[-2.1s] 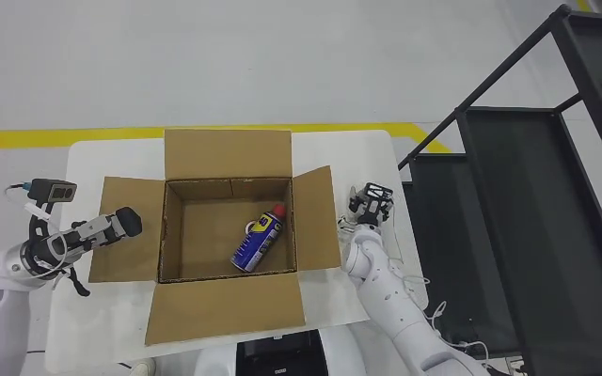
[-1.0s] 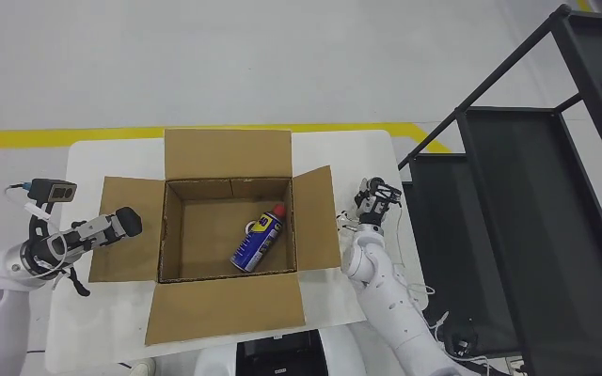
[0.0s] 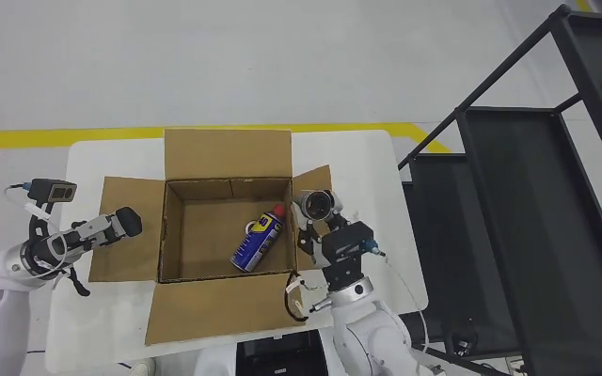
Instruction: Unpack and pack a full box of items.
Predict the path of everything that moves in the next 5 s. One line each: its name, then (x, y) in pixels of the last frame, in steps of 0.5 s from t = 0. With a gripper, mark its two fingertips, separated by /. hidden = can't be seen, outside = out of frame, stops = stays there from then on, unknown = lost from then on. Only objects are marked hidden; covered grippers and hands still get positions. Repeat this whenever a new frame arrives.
short metal cylinder: (319, 205) (254, 214) (215, 220) (213, 222) (202, 209) hidden hidden hidden (210, 219) stops
robot's right gripper: (295, 201)/(321, 192) (216, 218)/(238, 205) (206, 225)/(227, 212) (204, 227)/(224, 213) (193, 214)/(210, 200) (191, 223)/(206, 208) (189, 220)/(204, 206) (180, 233)/(219, 195) (160, 248)/(211, 197) (169, 254)/(220, 198) (198, 249)/(237, 192)

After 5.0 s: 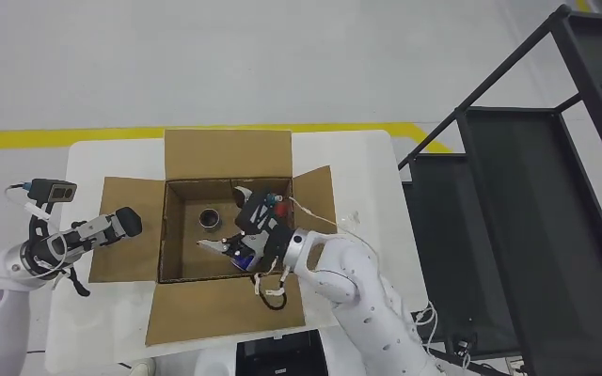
robot's left gripper: (143, 216)/(105, 221) (143, 216)/(105, 221) (143, 216)/(104, 221) (144, 216)/(106, 220) (123, 236)/(86, 239) (113, 248)/(96, 248) (93, 243)/(69, 236) (108, 237)/(91, 228) (146, 231)/(108, 234) (189, 235)/(169, 235) (195, 240)/(197, 242)
robot's right gripper: (198, 249)/(237, 192) (255, 255)/(279, 207) (272, 257)/(287, 207) (273, 256)/(287, 206) (352, 234)/(342, 207) (368, 226)/(356, 208) (368, 210)/(353, 203) (357, 202)/(345, 204) (334, 222)/(315, 218) (289, 233)/(284, 235) (267, 245)/(272, 243)

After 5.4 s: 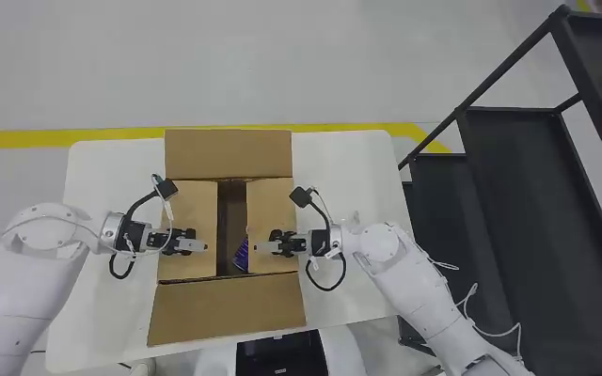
robot's left gripper: (199, 243)/(205, 247) (205, 234)/(203, 240) (187, 230)/(177, 235) (208, 227)/(217, 237) (213, 218)/(219, 231) (168, 201)/(144, 209) (157, 202)/(129, 210) (157, 202)/(129, 210) (157, 202)/(129, 210) (157, 202)/(129, 210) (150, 187)/(129, 189)
robot's right gripper: (257, 248)/(273, 242) (256, 252)/(265, 244) (300, 255)/(284, 246) (348, 261)/(314, 246) (368, 264)/(326, 247) (341, 302)/(318, 289) (334, 283)/(332, 285) (298, 302)/(301, 310) (297, 317)/(284, 311) (273, 274)/(268, 266) (265, 248)/(269, 240)

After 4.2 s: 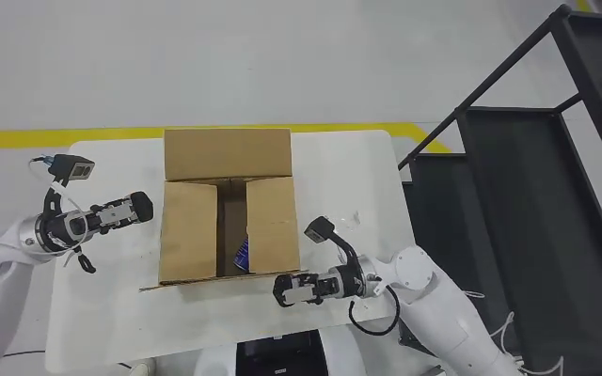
robot's left gripper: (157, 202)/(129, 210) (156, 199)/(131, 205) (146, 177)/(130, 172) (153, 157)/(152, 146) (172, 146)/(172, 132) (171, 139)/(161, 133) (173, 167)/(158, 174) (183, 200)/(176, 208) (187, 207)/(185, 214) (184, 209)/(182, 213) (182, 221)/(180, 221)
robot's right gripper: (288, 299)/(275, 292) (266, 258)/(267, 250) (265, 247)/(269, 240) (264, 249)/(268, 241) (269, 248)/(272, 239) (265, 253)/(271, 244) (265, 251)/(273, 242) (268, 243)/(276, 232) (266, 229)/(277, 221) (264, 224)/(276, 218) (264, 223)/(276, 218)

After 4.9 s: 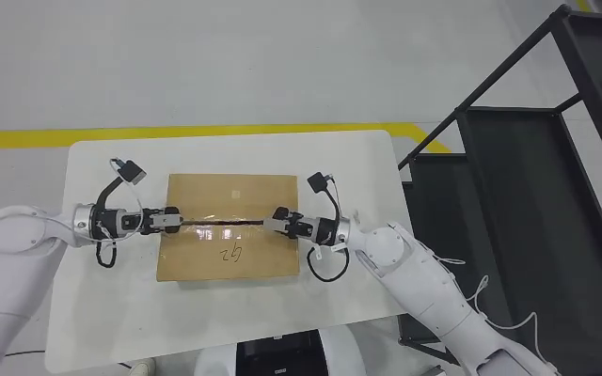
clear tape strip: (336, 226) (336, 226) (336, 226) (336, 226) (336, 226) (336, 226) (336, 226) (336, 226) (336, 226) (331, 221) (327, 217)
robot's right gripper: (264, 223)/(276, 218) (262, 224)/(273, 218) (320, 218)/(319, 212) (353, 206)/(368, 212) (339, 230)/(371, 222) (338, 229)/(372, 218) (339, 224)/(369, 217) (340, 223)/(363, 217) (339, 223)/(364, 218) (342, 221)/(358, 218) (344, 212)/(345, 212)

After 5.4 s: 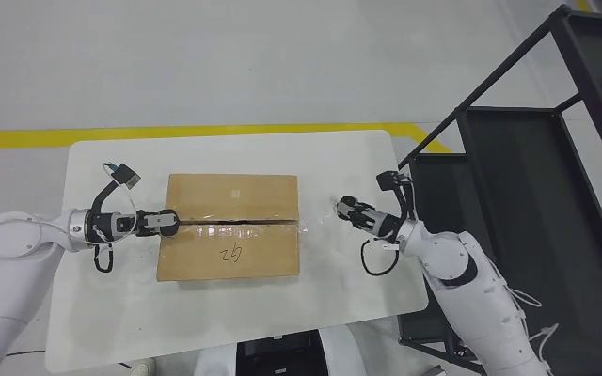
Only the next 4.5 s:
cardboard box: (230, 227) (230, 228) (230, 229) (227, 235) (227, 236) (227, 236) (228, 236) (228, 236) (233, 237) (249, 240)
clear tape strip: (321, 215) (296, 224) (270, 231) (245, 231) (240, 229) (240, 227) (239, 226) (237, 227) (242, 228) (255, 230)
robot's left gripper: (178, 222)/(174, 219) (178, 222)/(174, 219) (178, 222)/(174, 219) (178, 222)/(174, 219) (180, 222)/(177, 217) (177, 222)/(174, 218) (161, 215)/(152, 209) (157, 221)/(149, 215) (168, 219)/(168, 210) (187, 222)/(183, 213)
robot's right gripper: (336, 204)/(336, 204) (311, 222)/(311, 222) (242, 238)/(242, 238) (197, 228)/(197, 228) (184, 221)/(184, 221) (207, 205)/(207, 205) (210, 214)/(210, 214) (198, 205)/(198, 205) (203, 204)/(204, 204) (212, 203)/(212, 202)

